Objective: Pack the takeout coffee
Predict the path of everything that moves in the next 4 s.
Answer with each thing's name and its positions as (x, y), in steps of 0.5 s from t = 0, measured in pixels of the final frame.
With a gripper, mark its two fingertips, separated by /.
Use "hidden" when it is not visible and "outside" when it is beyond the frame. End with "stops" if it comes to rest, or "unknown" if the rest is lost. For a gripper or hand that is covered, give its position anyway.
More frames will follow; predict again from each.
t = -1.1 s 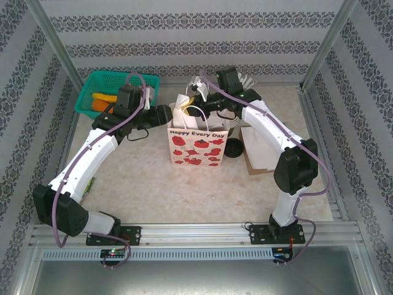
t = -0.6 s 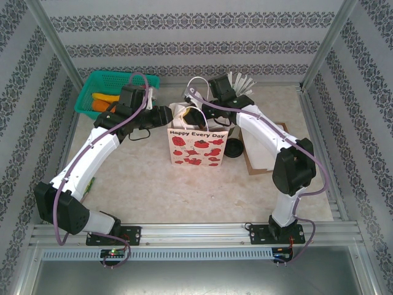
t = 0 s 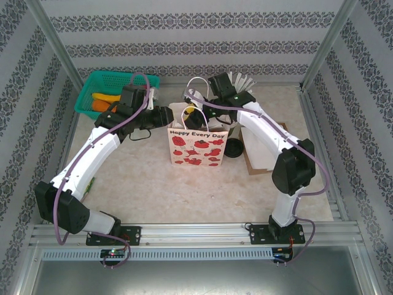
robot's left gripper: (166, 118)/(173, 117) (166, 119)/(173, 117) (170, 120)/(176, 119) (175, 126)/(181, 125) (168, 122)/(179, 122) (105, 133)/(129, 125) (104, 147)/(126, 143) (117, 144)/(137, 144) (113, 140)/(134, 139)
robot's right gripper: (182, 123)/(185, 114) (190, 112)/(198, 98) (205, 103)/(225, 87) (235, 103)/(260, 98) (261, 105)/(285, 111) (282, 131)/(303, 142) (273, 142)/(293, 150) (268, 134)/(288, 140) (253, 138)/(274, 139)

